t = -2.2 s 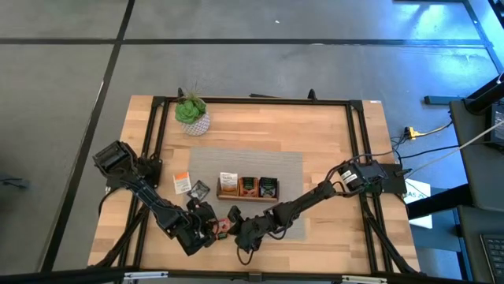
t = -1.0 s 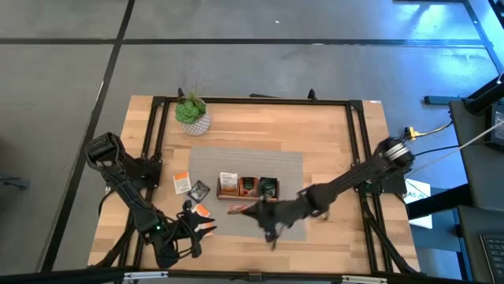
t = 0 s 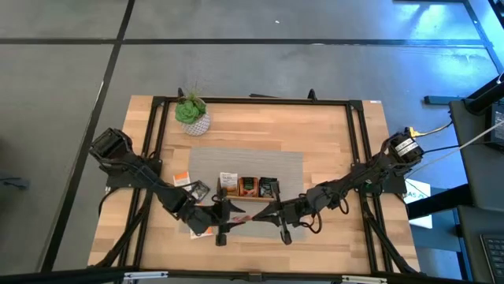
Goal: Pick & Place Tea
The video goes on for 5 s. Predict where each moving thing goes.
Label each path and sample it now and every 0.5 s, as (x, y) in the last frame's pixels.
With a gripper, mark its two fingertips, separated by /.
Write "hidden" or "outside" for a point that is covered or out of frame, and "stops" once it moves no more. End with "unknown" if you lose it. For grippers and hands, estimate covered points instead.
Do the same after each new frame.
orange tea packet: (243, 219) (250, 215) (250, 215) (248, 215) (245, 227) (242, 245) (235, 257) (229, 262) stops
robot's left gripper: (246, 213)/(246, 223) (245, 212)/(245, 223) (248, 213)/(248, 222) (248, 216)/(248, 220) (248, 221)/(248, 222) (240, 253)/(239, 254) (229, 264)/(229, 264) (225, 266)/(225, 266) (219, 270)/(218, 270) (217, 271)/(216, 271) (220, 268)/(220, 268)
robot's right gripper: (252, 220)/(252, 220) (256, 218)/(256, 217) (257, 218)/(257, 218) (256, 215)/(256, 215) (257, 222)/(257, 218) (272, 239)/(267, 229) (265, 244)/(261, 237) (248, 249)/(243, 245) (233, 259)/(229, 260) stops

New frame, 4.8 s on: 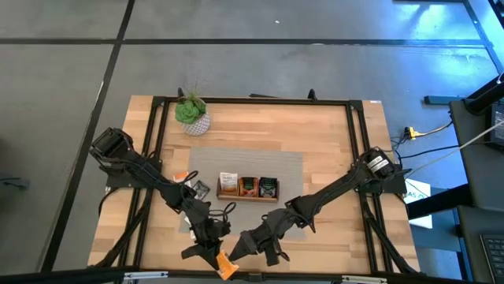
robot's left gripper: (219, 269)/(218, 269) (222, 267)/(221, 268) (223, 266)/(222, 267) (226, 264)/(224, 266) (228, 254)/(224, 259) (228, 221)/(227, 227) (222, 226)/(221, 232) (217, 234)/(215, 239) stops
robot's right gripper: (231, 260)/(229, 260) (231, 259)/(230, 259) (231, 259)/(230, 259) (231, 261)/(231, 261) (235, 265)/(235, 265) (238, 230)/(238, 229) (252, 185)/(252, 185) (254, 183)/(254, 183) (254, 185)/(254, 184) (253, 188)/(253, 182) (254, 192)/(253, 184)

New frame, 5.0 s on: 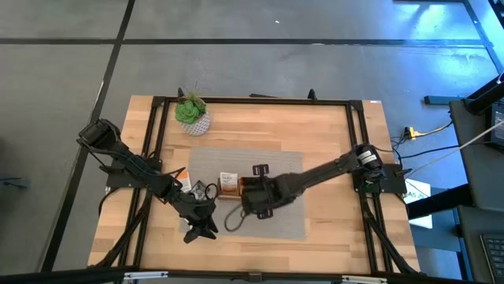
robot's left gripper: (218, 233)/(216, 239) (219, 231)/(218, 237) (220, 231)/(218, 236) (220, 231)/(218, 236) (220, 231)/(218, 237) (220, 231)/(218, 236) (220, 231)/(218, 236) (219, 231)/(218, 237) (203, 245)/(203, 250) (189, 248)/(191, 252) (193, 242)/(193, 248)
robot's right gripper: (254, 192)/(253, 184) (249, 183)/(250, 175) (247, 186)/(247, 179) (247, 182)/(247, 175) (247, 184)/(248, 177) (247, 183)/(247, 176) (246, 174)/(247, 167) (244, 205)/(243, 198) (230, 234)/(227, 225) (215, 229)/(212, 221) (208, 230)/(207, 227)

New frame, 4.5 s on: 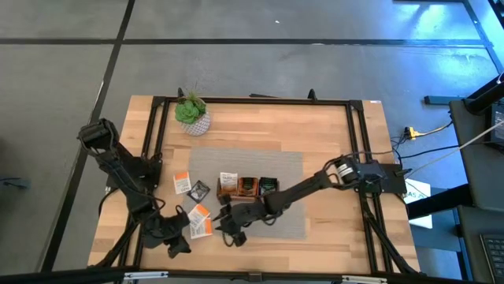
white and orange tea packet: (201, 228) (201, 228) (201, 228) (202, 228) (202, 228) (202, 228) (202, 228) (202, 228) (202, 228) (204, 229) (213, 232)
robot's left gripper: (189, 248)/(191, 252) (193, 242)/(193, 248) (192, 237)/(191, 243) (188, 235)/(189, 241) (192, 233)/(194, 237) (190, 233)/(194, 236) (194, 226)/(197, 228) (194, 226)/(197, 229) (195, 229)/(197, 229) (196, 230)/(196, 230) (199, 237)/(199, 237)
robot's right gripper: (215, 229)/(212, 221) (208, 230)/(207, 227) (209, 229)/(208, 228) (212, 228)/(212, 227) (213, 228)/(213, 227) (213, 228)/(213, 227) (213, 228)/(213, 227) (213, 228)/(213, 227) (213, 227)/(213, 227) (213, 228)/(213, 227) (226, 227)/(223, 221)

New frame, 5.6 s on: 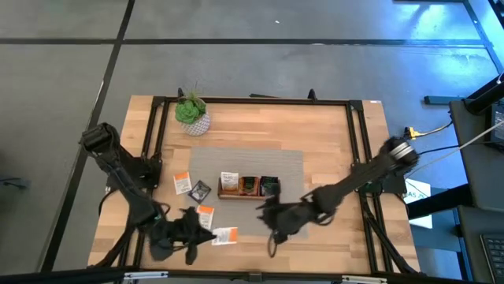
white and orange tea packet: (224, 236) (231, 202) (226, 182) stops
robot's left gripper: (215, 236)/(215, 236) (219, 197)/(219, 197) (222, 177)/(222, 177) (222, 180)/(222, 180) (223, 175)/(223, 175) (228, 171)/(227, 175) (217, 171)/(218, 175) (223, 164)/(224, 168) (219, 171)/(220, 175) (219, 172)/(220, 175) (221, 178)/(221, 181)
robot's right gripper: (256, 218)/(255, 210) (270, 195)/(270, 187) (273, 177)/(274, 170) (276, 177)/(277, 170) (276, 178)/(277, 171) (276, 178)/(278, 171) (278, 178)/(280, 171) stops

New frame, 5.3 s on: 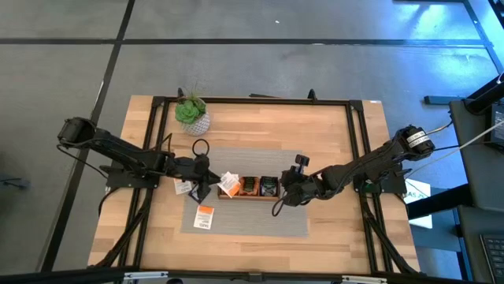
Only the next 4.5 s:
robot's left gripper: (221, 179)/(221, 181) (221, 180)/(221, 180) (221, 181)/(221, 182) (221, 183)/(221, 184) (221, 183)/(221, 184) (221, 183)/(221, 184) (221, 182)/(221, 183) (222, 176)/(222, 177) (224, 169)/(225, 170) (234, 165)/(234, 165)
robot's right gripper: (280, 179)/(282, 172) (275, 180)/(277, 173) (247, 206)/(245, 199) (233, 199)/(230, 193) (229, 189)/(227, 183) (230, 190)/(227, 185) (230, 184)/(227, 179) (226, 181)/(224, 175) (263, 177)/(264, 170) (281, 171)/(283, 164)

